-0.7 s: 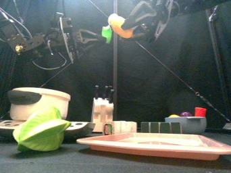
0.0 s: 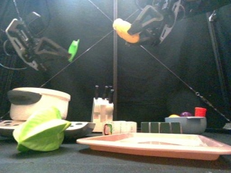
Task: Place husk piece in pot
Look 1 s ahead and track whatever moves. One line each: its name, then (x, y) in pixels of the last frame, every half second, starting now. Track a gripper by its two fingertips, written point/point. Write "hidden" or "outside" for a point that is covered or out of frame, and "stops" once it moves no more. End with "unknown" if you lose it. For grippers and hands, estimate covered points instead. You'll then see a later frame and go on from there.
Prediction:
green husk piece: (73, 50) (56, 69) hidden
orange toy shrimp: (125, 31) (127, 34) (128, 36)
left gripper: (71, 55)/(69, 59) (51, 79)/(48, 82) (47, 91)/(44, 93)
right gripper: (128, 32)/(126, 43) (130, 35)/(128, 46) (131, 38)/(129, 48)

